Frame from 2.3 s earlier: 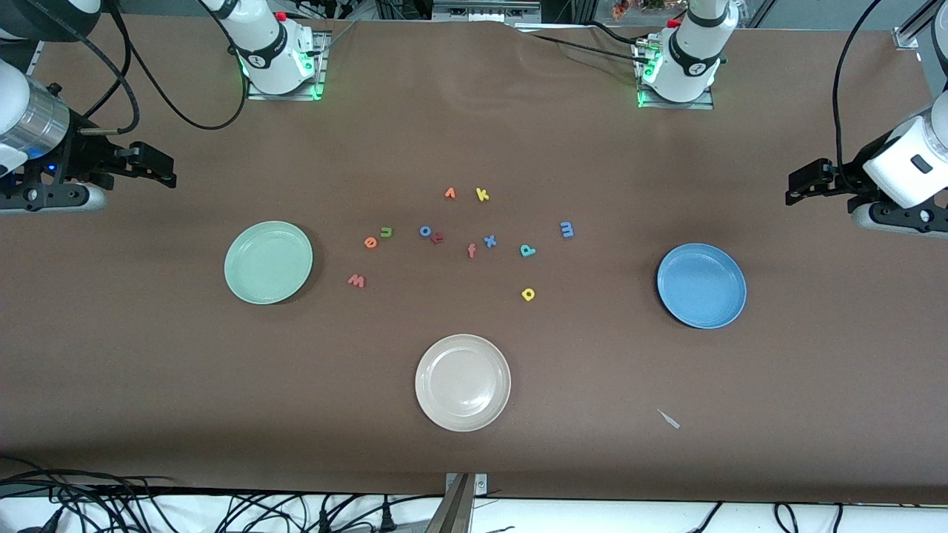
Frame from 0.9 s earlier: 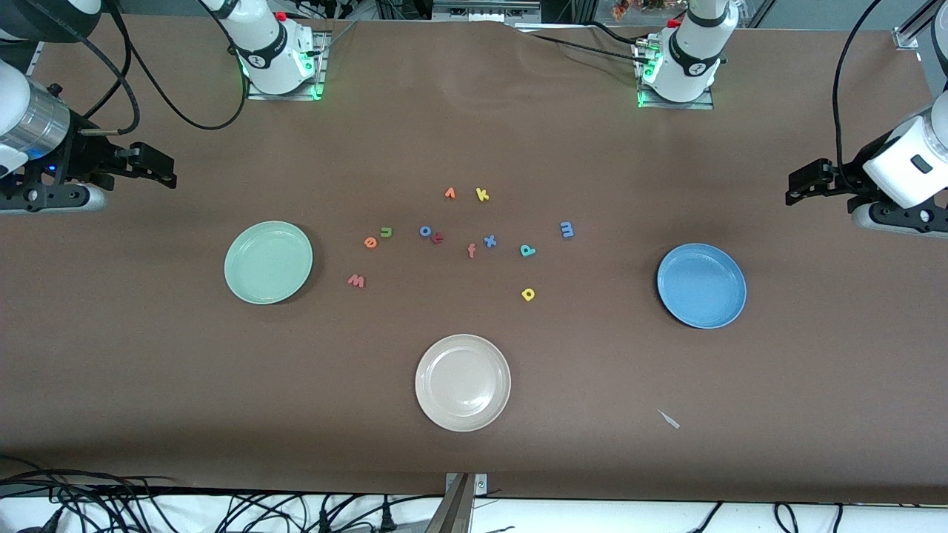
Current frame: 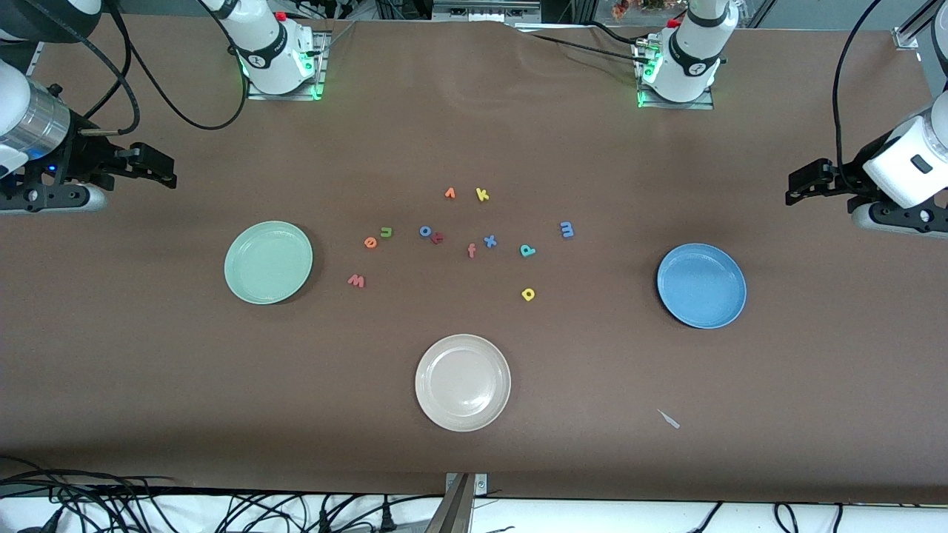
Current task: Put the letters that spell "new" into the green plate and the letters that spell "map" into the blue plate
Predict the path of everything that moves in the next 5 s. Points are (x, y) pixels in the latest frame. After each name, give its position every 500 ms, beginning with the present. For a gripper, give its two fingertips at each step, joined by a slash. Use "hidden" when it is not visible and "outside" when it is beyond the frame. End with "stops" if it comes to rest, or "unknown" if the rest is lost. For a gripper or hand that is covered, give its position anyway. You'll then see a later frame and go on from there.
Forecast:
robot's left gripper: (789, 198)/(847, 205) (789, 198)/(847, 205) (789, 198)/(847, 205) (789, 198)/(847, 205) (789, 198)/(847, 205) (789, 198)/(847, 205) (789, 198)/(847, 205) (789, 198)/(847, 205) (789, 198)/(847, 205) (789, 198)/(847, 205) (772, 211)/(825, 217)
robot's right gripper: (116, 185)/(172, 183) (116, 185)/(172, 183) (116, 185)/(172, 183) (116, 185)/(173, 183) (117, 186)/(173, 184) (117, 186)/(173, 184) (117, 186)/(173, 184) (119, 186)/(175, 183) (122, 186)/(178, 183) (124, 191)/(180, 188) (181, 214)/(232, 215)

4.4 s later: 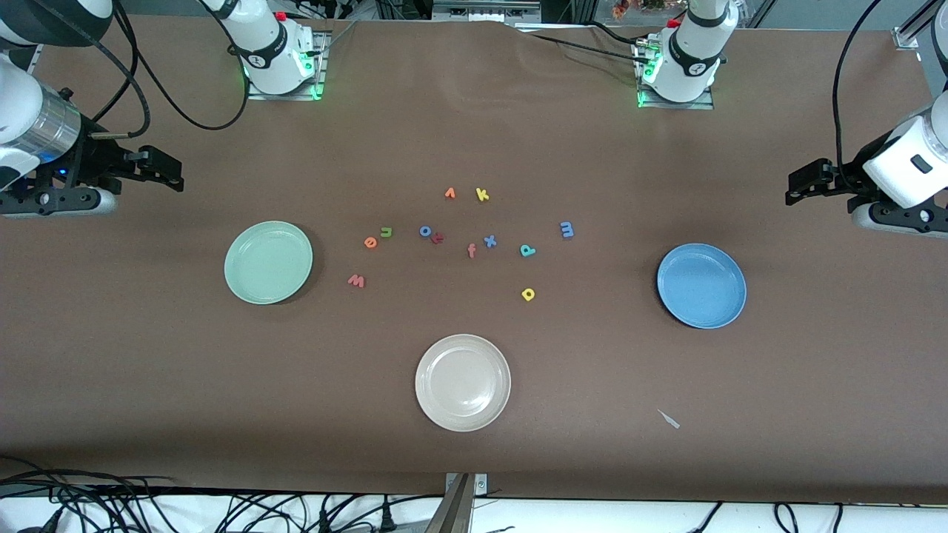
robot's left gripper: (789, 198)/(847, 205) (774, 211)/(827, 217) (682, 220)/(731, 224) (586, 217)/(626, 212) (556, 215)/(592, 207) (548, 224)/(581, 217) (557, 226)/(572, 223) (570, 230)/(580, 228) (631, 246)/(643, 245) (693, 265)/(704, 269) (673, 271)/(702, 278)
robot's right gripper: (123, 189)/(180, 187) (171, 211)/(223, 212) (244, 234)/(288, 243) (295, 254)/(333, 269) (322, 263)/(356, 280) (334, 274)/(369, 286) (339, 276)/(373, 287) (341, 279)/(375, 289) (345, 283)/(370, 290) (352, 286)/(367, 290) (340, 286)/(355, 290)

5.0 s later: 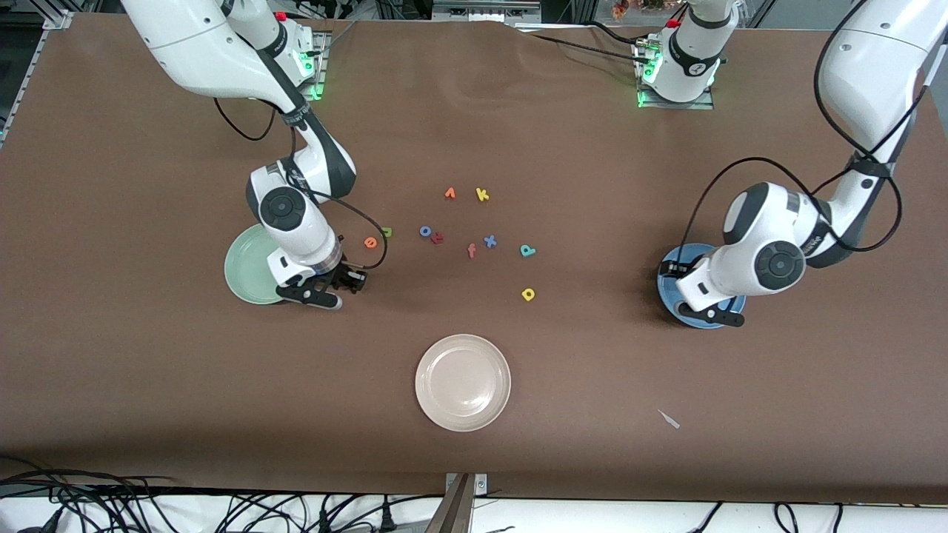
yellow letter a: (527, 295) hidden hidden hidden hidden hidden hidden hidden hidden hidden (696, 296)
robot's left gripper: (670, 271)/(701, 278) (585, 283)/(624, 275) (528, 295)/(561, 276) (513, 300)/(542, 279) (522, 299)/(534, 289) (540, 305)/(549, 298) (616, 295)/(627, 291) (683, 284)/(695, 285) (666, 281)/(697, 280) (593, 281)/(626, 260) (550, 269)/(564, 234)
robot's right gripper: (339, 286)/(354, 290) (289, 280)/(306, 282) (267, 271)/(293, 274) (275, 259)/(313, 267) (332, 237)/(367, 251) (351, 233)/(384, 246) (356, 233)/(387, 244) (359, 234)/(385, 244) (358, 237)/(382, 247) (365, 242)/(377, 247) (347, 248)/(358, 251)

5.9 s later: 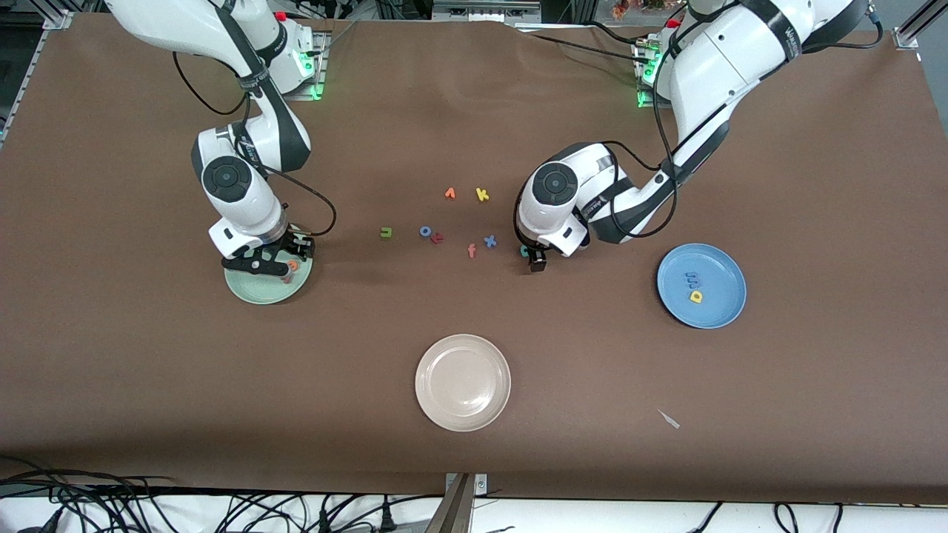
green letter n: (385, 232) (385, 232) hidden (385, 232) (385, 232) hidden hidden hidden hidden (273, 262) (273, 263)
robot's left gripper: (533, 262)/(527, 226) (533, 268)/(527, 232) (529, 264)/(526, 241) (528, 259)/(526, 246) (528, 259)/(526, 246) (536, 256)/(537, 244) (545, 248)/(549, 237) (572, 252)/(578, 241) (639, 259)/(651, 252) (686, 269)/(700, 268) (706, 281)/(727, 283)
robot's right gripper: (276, 254)/(303, 258) (312, 243)/(342, 251) (362, 230)/(389, 241) (376, 229)/(402, 240) (378, 231)/(401, 241) (383, 234)/(397, 240) (382, 238)/(391, 241) (333, 245)/(344, 248) (252, 260)/(264, 260) (244, 259)/(270, 259) (217, 259)/(263, 260)

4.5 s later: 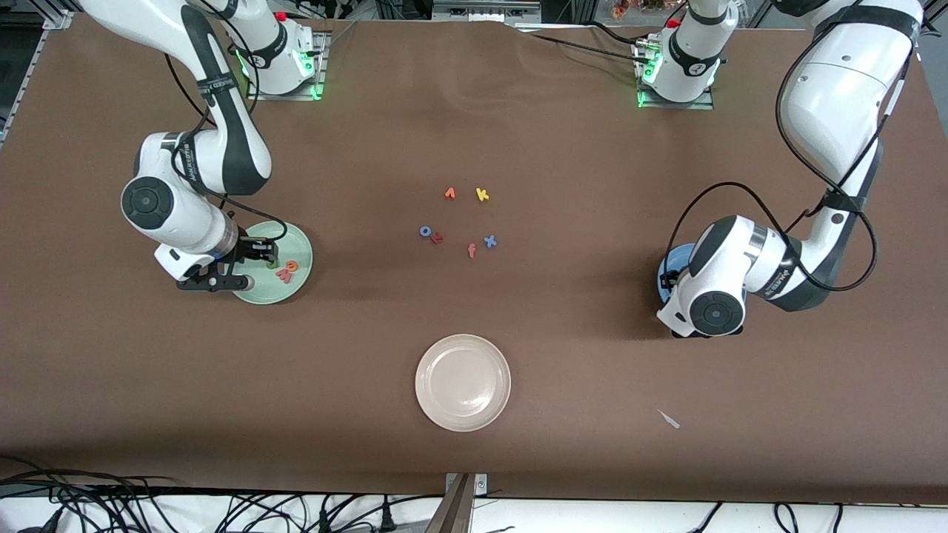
robot's left gripper: (687, 269)/(701, 268) (705, 281)/(728, 284) (710, 282)/(756, 284) (746, 266)/(795, 263) (811, 244)/(860, 230) (801, 188)/(857, 177) (791, 186)/(846, 176) (794, 194)/(849, 184) stops
robot's right gripper: (243, 259)/(270, 259) (215, 258)/(262, 259) (176, 228)/(231, 228) (163, 216)/(219, 215) (156, 185)/(211, 181) (147, 178)/(203, 174) (120, 175)/(179, 174) (110, 170)/(170, 169) stops

